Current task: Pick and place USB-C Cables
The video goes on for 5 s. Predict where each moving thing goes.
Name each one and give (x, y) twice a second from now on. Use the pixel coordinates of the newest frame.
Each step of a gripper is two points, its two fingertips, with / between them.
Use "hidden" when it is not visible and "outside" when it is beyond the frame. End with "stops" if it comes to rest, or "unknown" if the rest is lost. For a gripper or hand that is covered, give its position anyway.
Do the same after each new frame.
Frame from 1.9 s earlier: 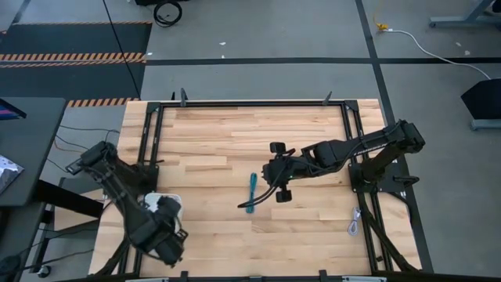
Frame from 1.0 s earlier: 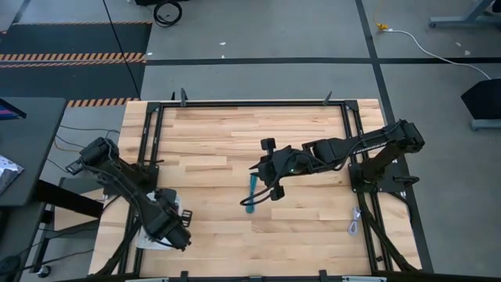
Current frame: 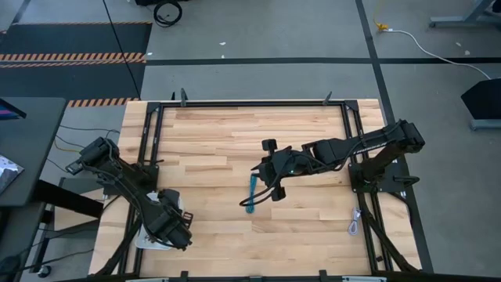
robot's left gripper: (163, 212)/(172, 214) (180, 192)/(186, 198) (210, 173)/(215, 181) (235, 185)/(233, 194) (243, 184)/(238, 191) (246, 195)/(241, 200) (253, 199)/(248, 203) (252, 191)/(247, 194) (254, 194)/(249, 195) (254, 193)/(249, 195) (249, 192)/(248, 192)
robot's right gripper: (253, 175)/(252, 170) (253, 174)/(252, 170) (285, 178)/(286, 174) (315, 202)/(317, 198) (336, 227)/(339, 223) (328, 230)/(331, 227) (339, 249)/(342, 247) (332, 250)/(334, 247) (336, 254)/(339, 251) (334, 252)/(336, 249) (333, 252)/(335, 248)

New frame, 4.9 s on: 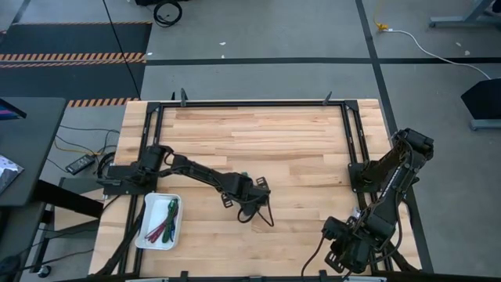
teal bundled cable: (248, 191) (240, 184) hidden hidden (195, 197) (171, 210) (164, 217) (165, 218) (166, 219) hidden hidden
robot's left gripper: (249, 192)/(249, 192) (245, 181)/(245, 182) (231, 180)/(231, 181) (226, 196)/(226, 197) (194, 202)/(195, 203) (173, 213)/(173, 214) (152, 217)/(153, 218) (163, 219)/(164, 219) (161, 217)/(168, 219) (168, 206)/(176, 212) (188, 191)/(193, 199)
robot's right gripper: (334, 252)/(336, 249) (330, 239)/(332, 236) (308, 208)/(310, 204) (291, 188)/(292, 185) (275, 180)/(276, 176) (271, 173)/(271, 169) (259, 177)/(259, 173) (260, 178)/(260, 174) (265, 186)/(264, 182) (267, 189)/(266, 185) (279, 199)/(280, 195)

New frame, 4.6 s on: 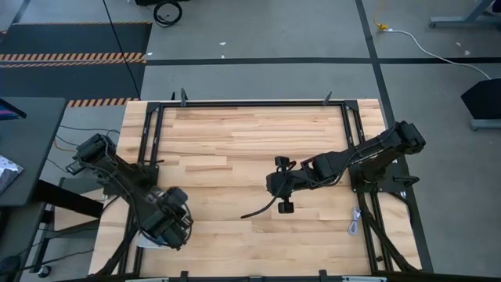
robot's left gripper: (174, 201)/(180, 207) (191, 192)/(196, 200) (230, 194)/(228, 203) (250, 202)/(246, 211) (249, 200)/(245, 209) (248, 199)/(244, 208) (248, 201)/(244, 210) (247, 201)/(243, 210) (246, 201)/(243, 210) (247, 201)/(244, 209) (251, 204)/(247, 212)
robot's right gripper: (268, 191)/(268, 187) (281, 203)/(282, 199) (307, 217)/(309, 213) (329, 233)/(332, 230) (347, 240)/(357, 234) (350, 229)/(361, 226) (352, 223)/(362, 220) (351, 223)/(361, 221) (355, 223)/(357, 222) (355, 225)/(357, 224) (314, 211)/(316, 209)

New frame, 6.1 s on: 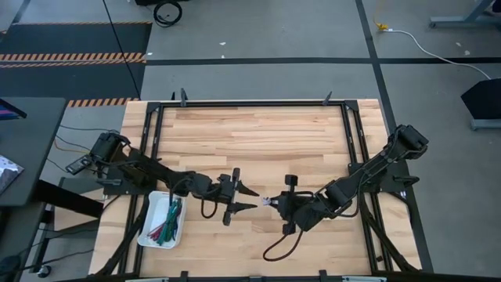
lavender bundled cable: (268, 202) (265, 202) (263, 203) (261, 203) (256, 203) (232, 201) (185, 201) (174, 209) (174, 218) (174, 223) (174, 224)
robot's left gripper: (259, 196)/(257, 206) (259, 193)/(257, 204) (258, 196)/(257, 203) (258, 198)/(258, 199) (257, 198)/(257, 198) (231, 195)/(231, 196) (177, 197)/(177, 197) (163, 212)/(164, 213) (161, 214)/(166, 220) (171, 218)/(168, 226) (176, 207)/(169, 212)
robot's right gripper: (268, 202)/(269, 199) (263, 202)/(263, 199) (262, 206)/(262, 202) (262, 208)/(262, 203) (264, 213)/(264, 202) (272, 208)/(273, 194) (267, 193)/(268, 179) (265, 183)/(266, 170) (265, 188)/(266, 174) (268, 187)/(269, 174) (275, 191)/(278, 179)

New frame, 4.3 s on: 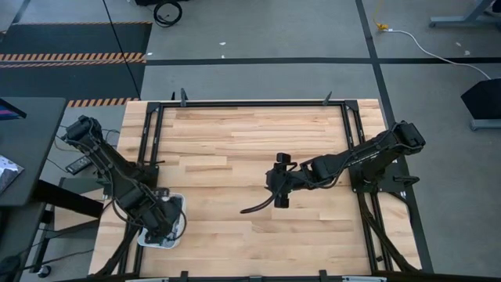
green bundled cable: (170, 221) (170, 221) (170, 221) (170, 221) (170, 221) (171, 219) (194, 208) (214, 200) (226, 196) (235, 194) (239, 191)
teal bundled cable: (168, 224) (168, 224) (168, 224) (168, 224) (168, 224) (168, 222) (189, 216) (209, 208) (222, 205) (231, 203) (235, 200)
lavender bundled cable: (174, 222) (174, 224) (174, 225) (175, 226) (175, 226) (176, 223) (203, 211) (225, 200) (237, 196) (246, 193) (250, 191)
white plastic tray: (163, 219) (163, 219) (163, 219) (163, 219) (163, 219) (164, 217) (189, 211) (211, 204) (223, 200) (232, 198) (236, 196)
robot's left gripper: (167, 218)/(167, 226) (170, 213)/(165, 219) (184, 197)/(178, 202) (181, 187)/(175, 194) (177, 192)/(172, 199) (177, 189)/(177, 195) (188, 186)/(188, 186) (199, 180)/(199, 180) (204, 182)/(204, 182) (219, 179)/(220, 179) (221, 176)/(222, 177)
robot's right gripper: (266, 188)/(267, 175) (271, 187)/(273, 175) (279, 200)/(282, 188) (285, 215)/(289, 203) (287, 219)/(291, 207) (285, 215)/(288, 202) (285, 214)/(288, 201) (279, 207)/(282, 194) (257, 214)/(255, 199) (252, 205)/(251, 191) (254, 192)/(256, 181)

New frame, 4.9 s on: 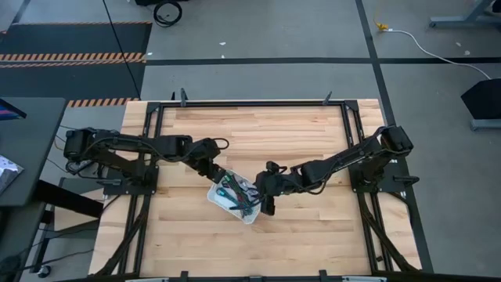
green bundled cable: (239, 192) (242, 188) (244, 185) (245, 186) (246, 185) (250, 183) (252, 178) (253, 171) stops
teal bundled cable: (234, 201) (237, 199) (240, 198) (241, 199) (243, 198) (247, 195) (249, 190) (251, 183) stops
white plastic tray: (236, 197) (238, 192) (241, 188) (241, 188) (244, 187) (248, 184) (250, 180) (252, 174) stops
robot's left gripper: (221, 176)/(222, 177) (221, 176)/(222, 176) (220, 173)/(223, 178) (218, 172)/(223, 179) (208, 171)/(211, 178) (208, 161)/(211, 168) (210, 161)/(212, 169) (216, 170)/(217, 179) stops
robot's right gripper: (252, 196)/(254, 184) (255, 183)/(258, 174) (254, 183)/(256, 174) (255, 179)/(257, 171) (258, 178)/(260, 170) (261, 172)/(261, 171) (262, 167)/(262, 166) (262, 158)/(262, 157) (260, 155)/(260, 155) (260, 158)/(259, 154) (259, 159)/(258, 155)

